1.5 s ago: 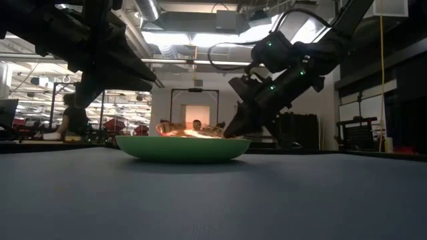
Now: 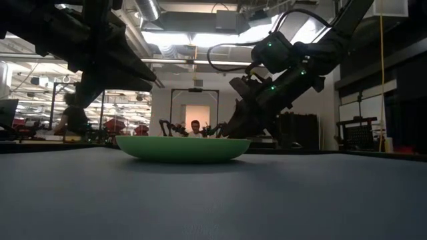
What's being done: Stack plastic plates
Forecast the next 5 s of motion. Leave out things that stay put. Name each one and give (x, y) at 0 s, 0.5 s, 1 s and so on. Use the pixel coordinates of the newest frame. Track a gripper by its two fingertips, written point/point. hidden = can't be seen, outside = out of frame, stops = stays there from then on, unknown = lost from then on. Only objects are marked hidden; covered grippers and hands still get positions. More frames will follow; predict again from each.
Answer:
robot's left gripper: (152, 88)/(155, 80) (152, 88)/(155, 80) (175, 56)/(177, 48) outside outside outside outside (93, 0)/outside (93, 7)/(91, 1) (106, 27)/(104, 22) (110, 37)/(108, 32)
robot's right gripper: (224, 136)/(229, 140) (227, 131)/(231, 135) (228, 94)/(231, 98) (228, 30)/(229, 36) outside/(260, 1) outside outside outside outside/(362, 5) (348, 18)/(343, 25) (335, 40)/(331, 46)

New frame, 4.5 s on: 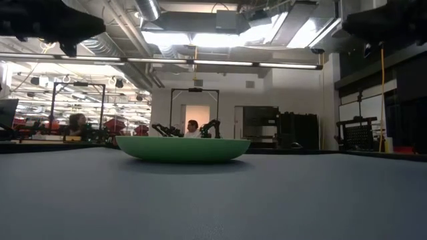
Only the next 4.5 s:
robot's left gripper: (106, 27)/(104, 22) (110, 37)/(108, 32) (114, 42)/(114, 39) (117, 55)/(117, 52) (117, 65)/(117, 63) stops
robot's right gripper: (348, 18)/(343, 25) (335, 40)/(331, 46) (332, 55)/(329, 59) (332, 66)/(328, 70) stops

